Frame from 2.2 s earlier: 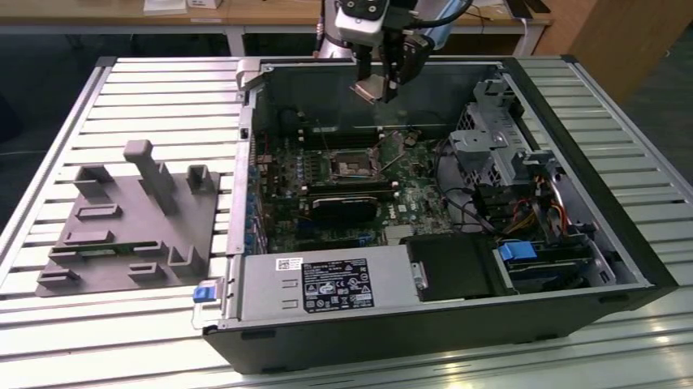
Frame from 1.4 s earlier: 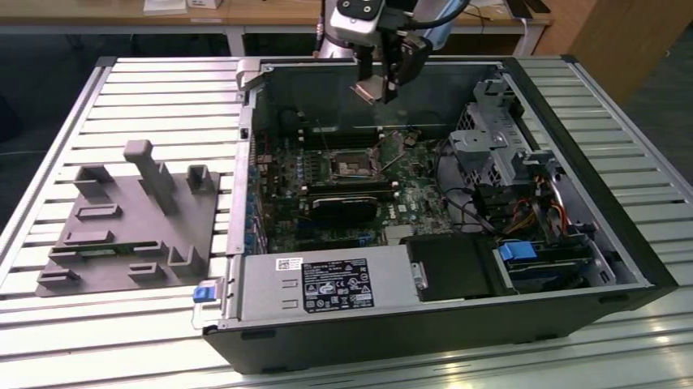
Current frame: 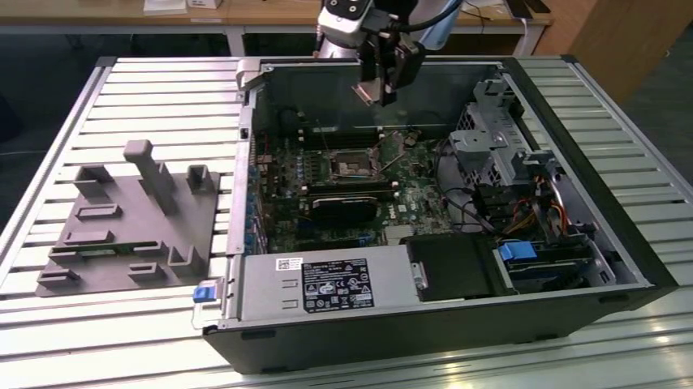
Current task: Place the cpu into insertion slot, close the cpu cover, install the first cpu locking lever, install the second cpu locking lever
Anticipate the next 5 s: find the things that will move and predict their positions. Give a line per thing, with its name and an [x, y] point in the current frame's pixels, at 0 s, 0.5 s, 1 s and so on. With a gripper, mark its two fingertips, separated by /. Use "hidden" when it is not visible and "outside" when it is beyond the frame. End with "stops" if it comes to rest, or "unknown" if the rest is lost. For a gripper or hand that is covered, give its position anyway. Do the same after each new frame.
silver CPU chip: [371, 92] [371, 93] [370, 94] [369, 96] [368, 99] [368, 102] [367, 104] [366, 107] [366, 111] stops
gripper: [389, 129]/[370, 109] [388, 130]/[371, 110] [388, 132]/[372, 111] [387, 133]/[371, 113] [386, 135]/[371, 114] [384, 138]/[370, 117] [384, 140]/[369, 119] [383, 144]/[369, 123] [382, 148]/[370, 127] stops

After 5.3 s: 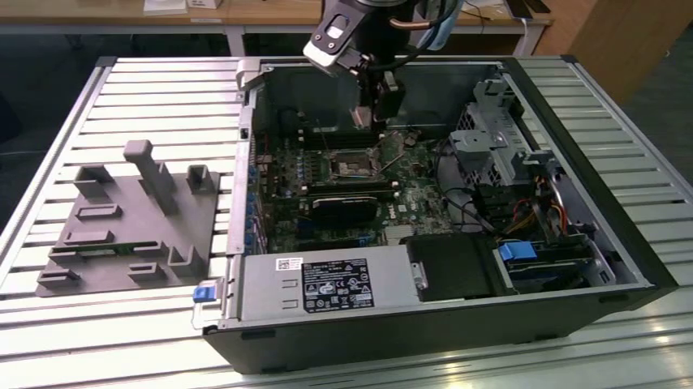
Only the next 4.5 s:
silver CPU chip: [365, 117] [364, 119] [363, 121] [363, 124] [362, 126] [361, 128] [360, 131] [359, 134] [357, 137] [356, 140]
gripper: [381, 154]/[371, 132] [381, 155]/[371, 133] [380, 156]/[371, 134] [380, 159]/[371, 137] [379, 162]/[370, 140] [378, 165]/[370, 143] [376, 166]/[369, 145] [375, 168]/[368, 147] [372, 170]/[365, 149] [371, 174]/[365, 152]

